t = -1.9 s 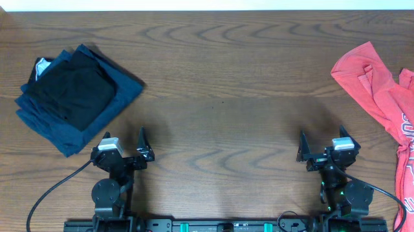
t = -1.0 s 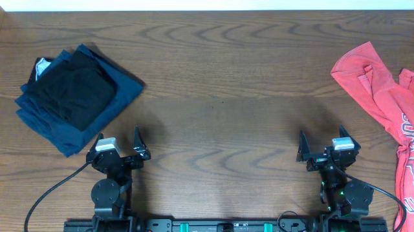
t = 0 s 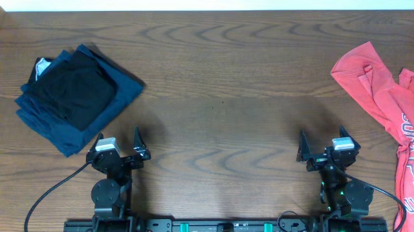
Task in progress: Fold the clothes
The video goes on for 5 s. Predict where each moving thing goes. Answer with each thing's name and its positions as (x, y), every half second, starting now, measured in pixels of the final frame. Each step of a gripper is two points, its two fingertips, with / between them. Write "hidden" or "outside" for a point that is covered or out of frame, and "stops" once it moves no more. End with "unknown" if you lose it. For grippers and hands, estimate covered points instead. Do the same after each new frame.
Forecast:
red soccer t-shirt: (392, 110) (392, 110) (392, 110) (392, 110) (392, 110) (386, 110) (366, 99) (349, 87) (349, 87) (347, 89) (281, 75)
robot's left gripper: (105, 135)/(137, 129) (108, 134)/(139, 129) (108, 131)/(141, 125) (116, 127)/(147, 121) (119, 128)/(150, 122) stops
robot's right gripper: (301, 131)/(338, 127) (301, 131)/(336, 127) (307, 115)/(342, 115) (315, 81)/(348, 82) (353, 98)/(383, 106) (364, 101)/(364, 101) (305, 23)/(321, 24) (313, 98)/(341, 109) (323, 125)/(334, 128) (315, 125)/(315, 125) (228, 71)/(238, 66)

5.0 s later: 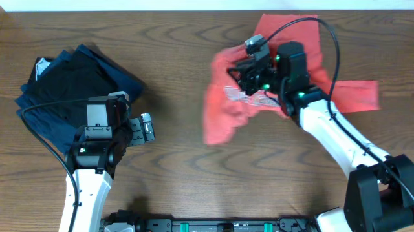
red soccer t-shirt: (281, 75) (264, 78) (260, 79) (261, 78) (247, 72) (228, 70) (220, 70) (220, 70) (215, 76) (202, 92) (202, 92)
robot's left gripper: (119, 126)/(150, 121) (125, 119)/(155, 113) (166, 129)/(190, 123) (191, 130)/(210, 125) (157, 54)/(157, 54) (137, 81)/(166, 70) (208, 116)/(227, 111) (233, 128)/(250, 121) (211, 148)/(211, 148) (168, 152)/(169, 152) (166, 152)/(167, 152)
robot's right gripper: (228, 71)/(238, 66) (304, 96)/(332, 101) (324, 112)/(350, 122) (321, 117)/(347, 127) (320, 122)/(345, 133) (319, 124)/(346, 135) (319, 125)/(346, 136) (318, 126)/(346, 137) (310, 124)/(335, 133) (287, 117)/(309, 123) (293, 114)/(316, 127)

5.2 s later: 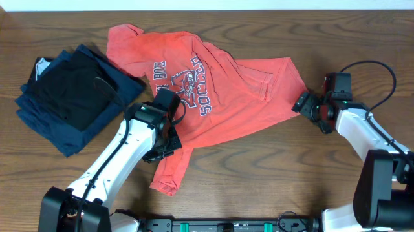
red soccer t-shirt: (202, 92) (202, 92) (224, 97) (262, 105) (270, 107) (256, 99) (243, 89) (241, 86) (239, 87) (234, 89) (238, 97)
robot's left gripper: (166, 153)/(167, 152) (166, 153)/(167, 152) (170, 146)/(171, 146) (176, 147)/(194, 141) (203, 123)/(223, 117) (220, 114)/(221, 114) (180, 74)/(197, 69) (193, 114)/(209, 111) (213, 122)/(213, 122) (176, 101)/(176, 101) (210, 119)/(215, 119)
robot's right gripper: (296, 104)/(318, 118) (302, 98)/(309, 103) (342, 98)/(342, 98) (392, 111)/(392, 111) (392, 113)/(392, 113) (392, 114)/(392, 114) (388, 115)/(388, 115) (388, 116)/(388, 116) (387, 116)/(387, 116) (380, 118)/(380, 118) (383, 120)/(383, 120)

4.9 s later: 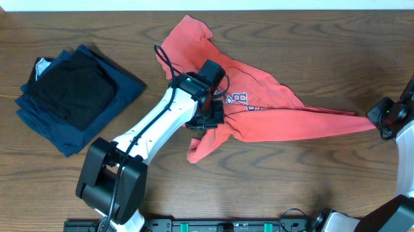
red soccer t-shirt: (238, 97) (238, 97) (238, 97) (239, 97) (239, 97) (239, 97) (238, 97) (233, 97) (227, 97) (247, 110) (250, 103)
robot's left gripper: (213, 125)/(215, 124) (212, 109)/(225, 107) (177, 135)/(190, 132) (233, 147)/(234, 147) (240, 161)/(241, 161) (226, 150)/(240, 149) (231, 146)/(244, 143) (225, 155)/(226, 154) (168, 133)/(169, 133) (97, 90)/(98, 90) (124, 49)/(125, 49)
robot's right gripper: (383, 120)/(383, 120) (383, 121)/(383, 121) (382, 122)/(382, 122) (382, 123)/(382, 123) (381, 123)/(381, 123) (381, 123)/(381, 123) (381, 124)/(381, 124) (380, 125)/(380, 125) (379, 125)/(379, 125) outside outside

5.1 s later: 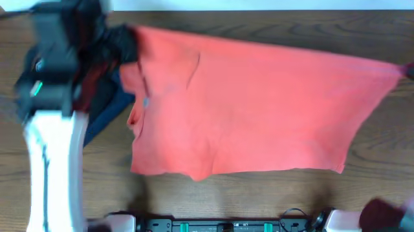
red soccer t-shirt: (251, 102) (242, 28) (252, 43) (250, 105) (252, 106) (251, 103) (251, 103) (249, 105) (247, 108) stops
robot's left gripper: (135, 30)/(135, 30) outside (147, 70)/(147, 70) (161, 166)/(161, 166) (173, 139)/(174, 138) (163, 119)/(179, 112) (147, 141)/(166, 134) (149, 145)/(153, 144) (137, 143)/(153, 137) (167, 137)/(183, 134) (185, 133)/(186, 133)
robot's right gripper: outside outside outside (397, 154)/(397, 154) (389, 132)/(389, 132) (379, 119)/(386, 125) (365, 135)/(373, 141) (361, 147)/(366, 151) (361, 146)/(368, 152) (369, 129)/(379, 137) (368, 130)/(378, 138)

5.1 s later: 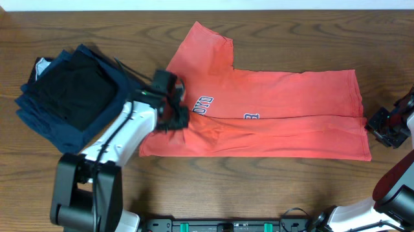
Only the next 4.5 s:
red soccer t-shirt: (247, 108) (247, 108) (247, 108) (247, 110) (248, 116) (249, 123) (249, 126) stops
robot's left gripper: (183, 121)/(184, 121) (163, 121)/(179, 120) (173, 118)/(178, 118) (161, 127)/(168, 125) (158, 139)/(167, 138) (153, 159)/(163, 157) (150, 106)/(175, 102) (167, 68)/(191, 67) (179, 68)/(191, 69) (186, 81)/(186, 81)
robot's right gripper: (368, 130)/(377, 138) (368, 130)/(377, 138) (368, 130)/(377, 138) (368, 131)/(377, 139) (350, 142)/(354, 145) (364, 164)/(364, 164) (381, 132)/(391, 144) (339, 104)/(365, 118) (341, 104)/(364, 115) (344, 100)/(367, 113)

